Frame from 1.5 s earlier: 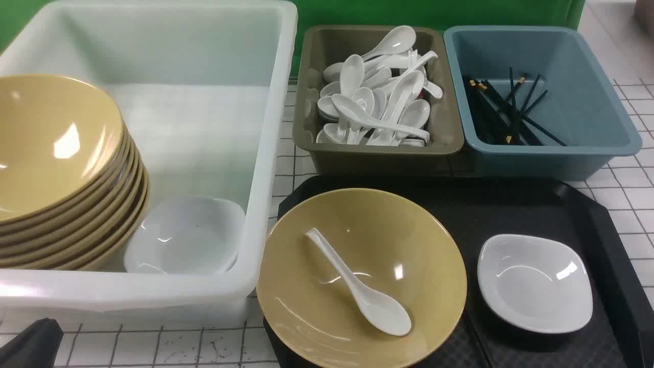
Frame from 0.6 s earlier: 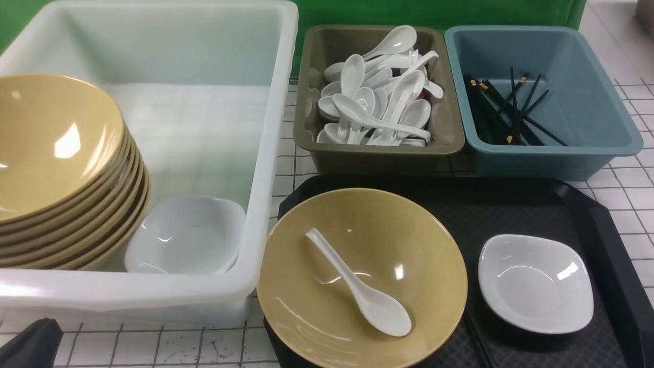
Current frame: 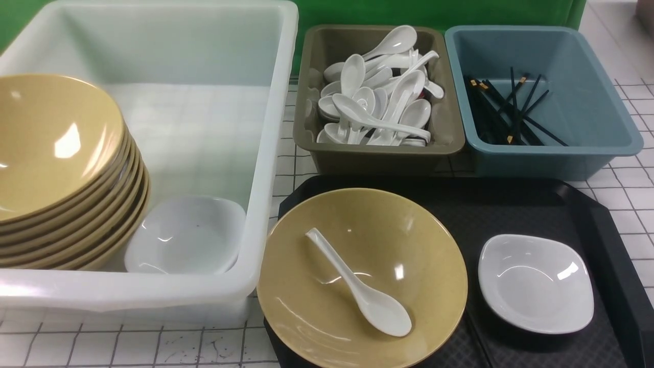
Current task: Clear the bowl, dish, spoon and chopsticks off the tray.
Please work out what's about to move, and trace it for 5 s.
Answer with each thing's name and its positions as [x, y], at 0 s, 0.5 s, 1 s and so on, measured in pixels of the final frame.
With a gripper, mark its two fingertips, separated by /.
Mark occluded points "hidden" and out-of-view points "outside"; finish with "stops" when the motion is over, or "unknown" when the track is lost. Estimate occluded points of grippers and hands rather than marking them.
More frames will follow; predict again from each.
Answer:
white soup spoon: [363, 286] [363, 286] [363, 286] [363, 286] [363, 286] [393, 263] [385, 188] [372, 118] [372, 118] hidden hidden
large tan bowl: [362, 278] [362, 278] [362, 278] [362, 278] [362, 278] [367, 276] [368, 276] [368, 276] [373, 265] [387, 233] [372, 202]
robot's left gripper: outside outside [129, 130]/[130, 130] [336, 236]/[340, 238] [326, 273]/[375, 298] [378, 276]/[385, 280] [408, 140]/[409, 140] [331, 96]/[357, 107] [331, 166]/[355, 199] [352, 204]/[358, 216] [326, 57]/[327, 58]
robot's right gripper: outside outside outside [625, 287]/[629, 285] [621, 282]/[625, 280] [616, 278]/[620, 276] [615, 279]/[619, 277] [615, 279]/[619, 277] [615, 279]/[619, 277] [612, 279]/[617, 277] [608, 291]/[614, 288]

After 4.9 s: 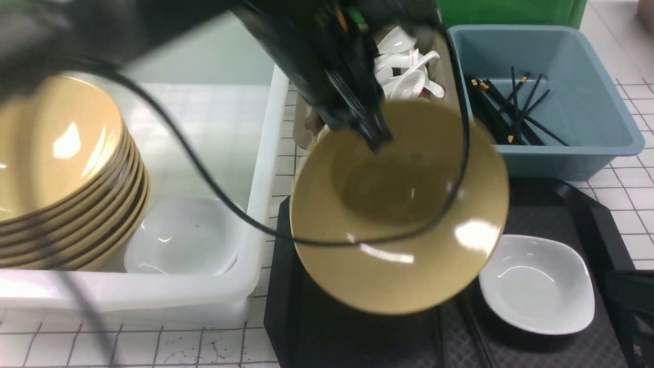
large tan bowl: [399, 206] [267, 182] [136, 157] [31, 137] stops
small white dish: [535, 283] [535, 283] [535, 283] [532, 283] [516, 282] [355, 165] [213, 185] [187, 234] stops
black chopstick: [463, 304] [463, 304] [463, 304] [462, 304] [459, 304] [454, 305] [453, 305] [452, 305] [448, 305] [442, 306] [440, 308]
robot's left gripper: [361, 111]/[362, 113] outside outside outside outside outside outside outside outside outside outside
robot's right gripper: [610, 286]/[616, 283] [599, 296]/[604, 292] [595, 293]/[607, 289] [564, 323]/[606, 322] [554, 291]/[568, 292] [442, 128]/[448, 125] [221, 160]/[227, 156] [232, 174]/[267, 151] [472, 336]/[500, 321] [457, 325]/[485, 313] [429, 349]/[455, 336]

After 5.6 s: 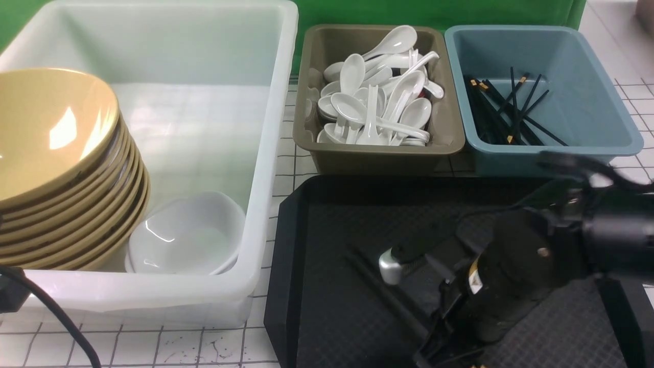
black chopstick: [411, 312] [537, 136] [523, 64] [519, 108] [529, 108] stops
black chopstick: [406, 314] [532, 136] [518, 64] [513, 108] stops
robot's left gripper: outside outside outside outside [7, 235]/[7, 235] [8, 237]/[8, 237] [11, 240]/[11, 240] [17, 246]/[17, 246] [10, 259]/[10, 259] [51, 342]/[51, 342] [52, 337]/[52, 337]
robot's right gripper: [440, 353]/[451, 343] [538, 96]/[553, 91] [508, 102]/[520, 101] [508, 86]/[539, 83] outside outside outside outside stops

